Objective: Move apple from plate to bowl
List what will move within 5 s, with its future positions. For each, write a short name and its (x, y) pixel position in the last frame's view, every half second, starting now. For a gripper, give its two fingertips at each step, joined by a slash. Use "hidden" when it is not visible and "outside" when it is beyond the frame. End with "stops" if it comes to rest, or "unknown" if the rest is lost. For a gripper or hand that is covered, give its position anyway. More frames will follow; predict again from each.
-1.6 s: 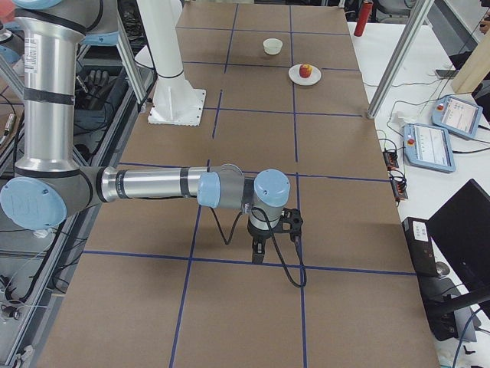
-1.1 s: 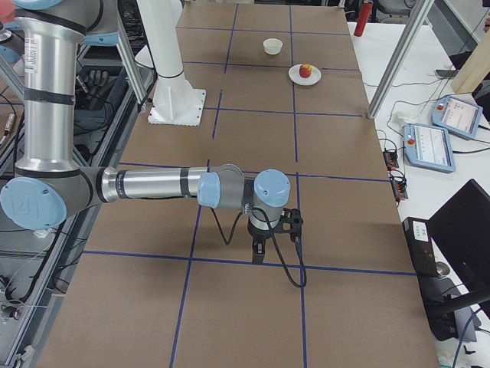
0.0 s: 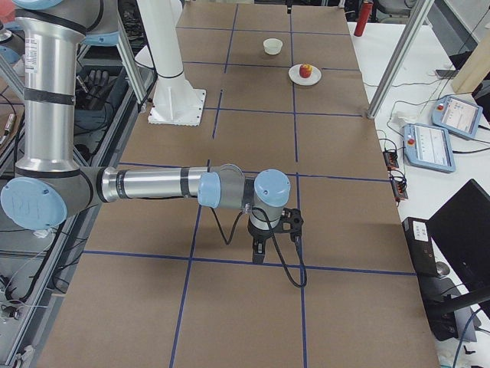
red-yellow apple: (305, 71) (305, 71) (305, 71) (305, 71) (305, 71) (305, 71) (299, 57) (291, 41) (282, 28) (272, 40) (272, 41)
right gripper: (289, 14)/(289, 7) (299, 35)/(299, 27) (307, 52)/(306, 44) (308, 62)/(307, 54) (309, 71)/(308, 62) (306, 76)/(305, 69) (299, 63)/(298, 57) (290, 47)/(290, 41) (282, 33)/(282, 27) (271, 45)/(271, 39) (271, 46)/(271, 40)

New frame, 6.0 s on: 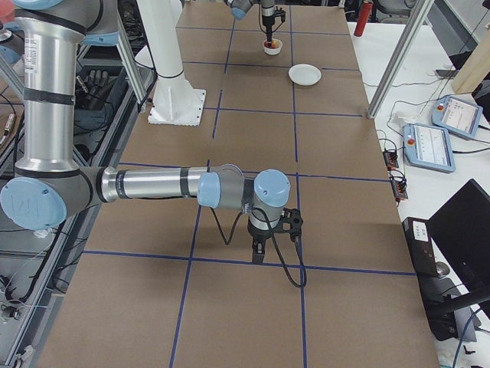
right gripper: (269, 48)/(269, 41) (274, 29)/(274, 22) (278, 12)/(278, 5) outside outside outside outside outside outside outside outside

